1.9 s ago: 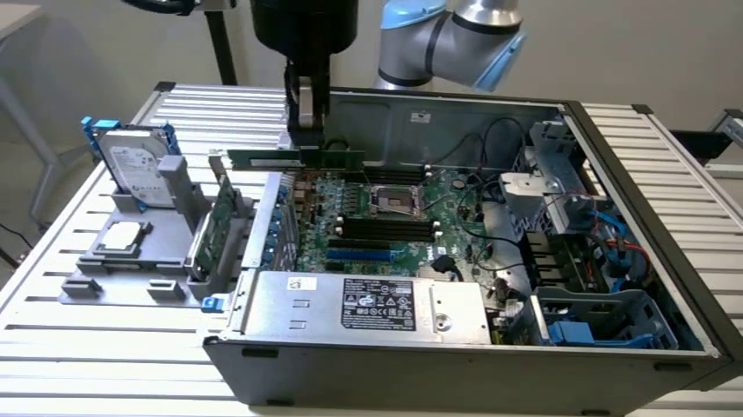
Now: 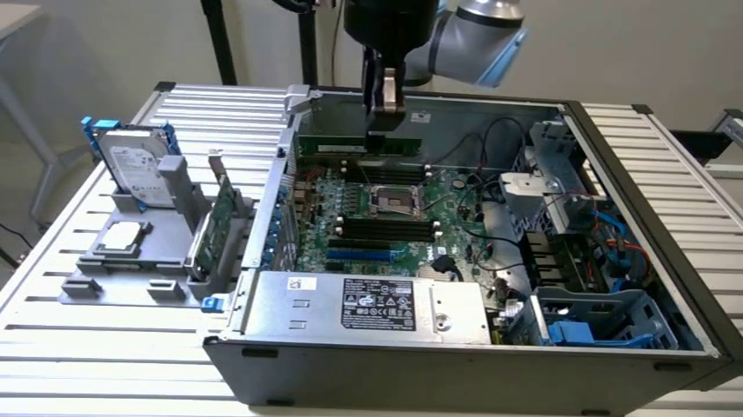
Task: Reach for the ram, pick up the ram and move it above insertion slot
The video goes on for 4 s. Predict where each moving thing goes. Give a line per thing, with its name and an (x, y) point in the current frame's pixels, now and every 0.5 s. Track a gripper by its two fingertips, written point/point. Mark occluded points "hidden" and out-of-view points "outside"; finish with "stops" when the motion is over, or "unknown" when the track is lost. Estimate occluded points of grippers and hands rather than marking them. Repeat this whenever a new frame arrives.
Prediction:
green RAM stick: (361, 147) (370, 144) (377, 141) (380, 139) (382, 137) (383, 136) stops
gripper: (385, 148)/(385, 150) (395, 144)/(395, 146) (402, 144)/(402, 146) (404, 142)/(404, 144) (404, 139)/(405, 140) (406, 137)/(406, 139) stops

